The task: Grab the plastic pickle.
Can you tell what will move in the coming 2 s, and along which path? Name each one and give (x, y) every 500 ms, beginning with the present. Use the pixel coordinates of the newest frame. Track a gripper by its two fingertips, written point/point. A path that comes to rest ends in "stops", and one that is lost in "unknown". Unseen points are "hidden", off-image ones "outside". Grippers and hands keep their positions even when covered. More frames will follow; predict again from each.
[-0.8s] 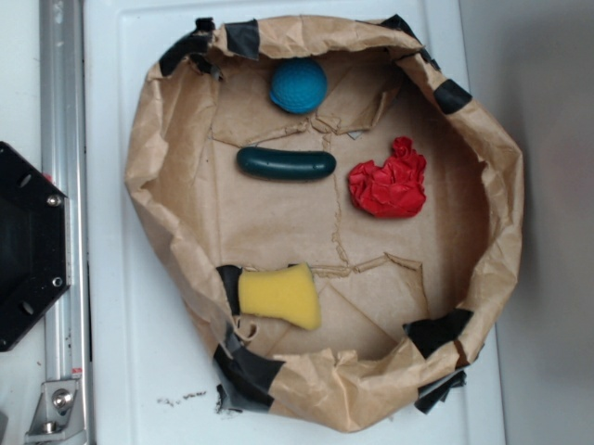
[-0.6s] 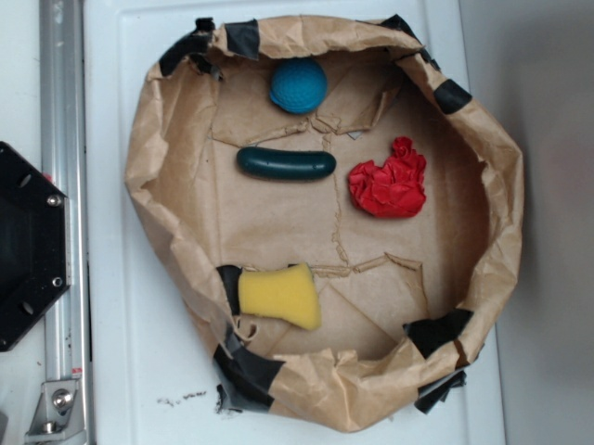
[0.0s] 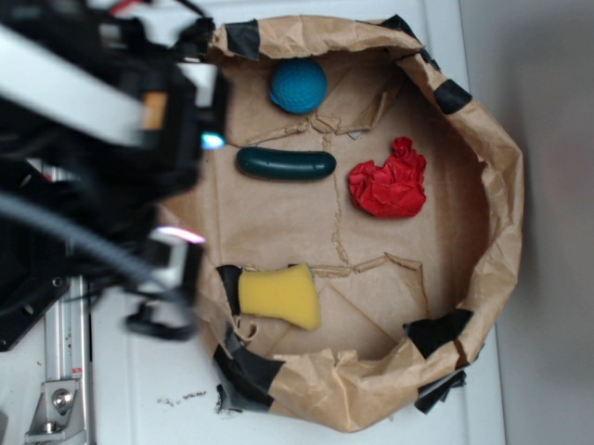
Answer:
dark green plastic pickle: (286, 164) (286, 164) (287, 164) (296, 169) (303, 174)
black robot gripper: (181, 116)/(158, 246) (241, 119)/(223, 218) (282, 133)/(272, 190) (294, 150)/(289, 186) (302, 153)/(295, 195)

